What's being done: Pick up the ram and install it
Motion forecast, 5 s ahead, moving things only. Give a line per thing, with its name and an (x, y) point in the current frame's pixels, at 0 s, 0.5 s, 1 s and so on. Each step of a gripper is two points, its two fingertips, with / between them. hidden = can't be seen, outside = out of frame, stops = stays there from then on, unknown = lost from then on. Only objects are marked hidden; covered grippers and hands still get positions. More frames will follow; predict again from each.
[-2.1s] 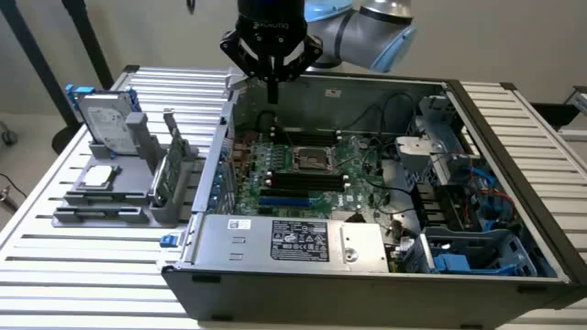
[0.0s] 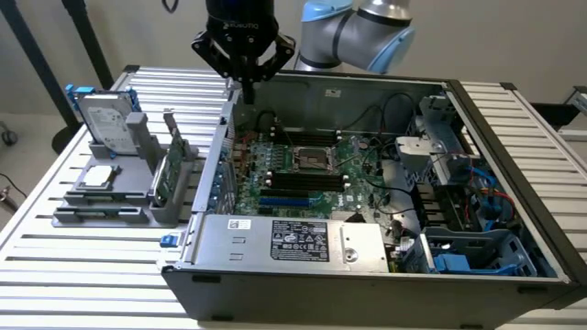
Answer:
gripper: (251, 100)/(251, 100) (236, 101)/(236, 101) (220, 101)/(220, 101) (204, 101)/(203, 101) (186, 102)/(186, 102) (171, 103)/(170, 103) (156, 105)/(155, 105) (141, 107)/(140, 107) (126, 110)/(126, 110) (112, 114)/(112, 114) (98, 117)/(97, 117)

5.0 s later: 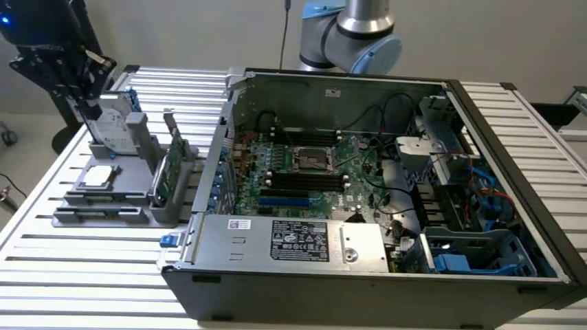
gripper: (98, 117)/(97, 117) (85, 120)/(84, 120) (79, 124)/(79, 124) (74, 131)/(73, 131) (68, 138)/(68, 138) (64, 144)/(63, 144) (62, 148)/(61, 148) stops

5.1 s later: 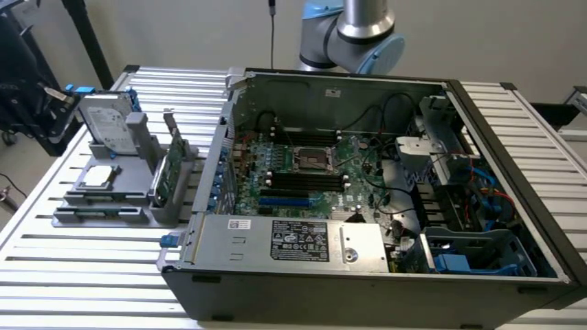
gripper: (61, 152)/(61, 152) (63, 155)/(62, 155) (64, 157)/(63, 157) (65, 160)/(65, 160) (66, 162)/(65, 162) (67, 164)/(66, 164) (68, 166)/(67, 166) stops

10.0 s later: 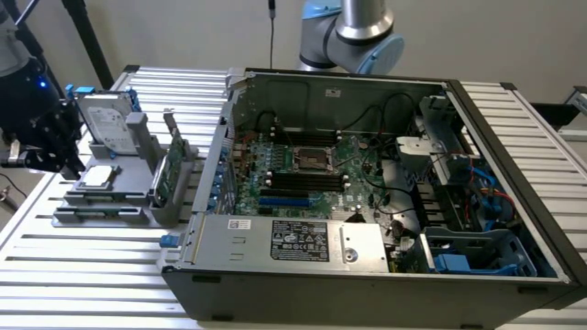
gripper: (78, 173)/(75, 178) (81, 170)/(73, 183) (82, 171)/(74, 184) (83, 174)/(75, 187) stops

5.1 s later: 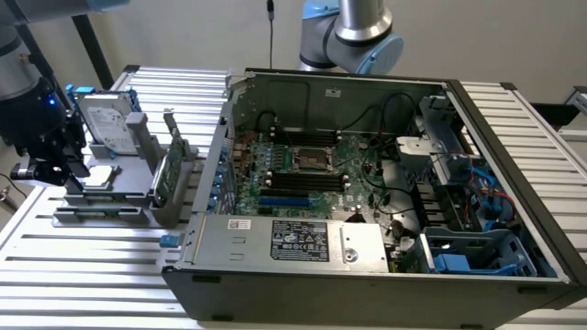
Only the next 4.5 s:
gripper: (84, 178)/(77, 191) (84, 178)/(77, 191) (84, 178)/(77, 191) (84, 179)/(76, 192) (83, 179)/(76, 192) (83, 180)/(75, 193) (84, 184)/(76, 197) (86, 189)/(78, 202) (88, 193)/(80, 206) (88, 197)/(80, 210)

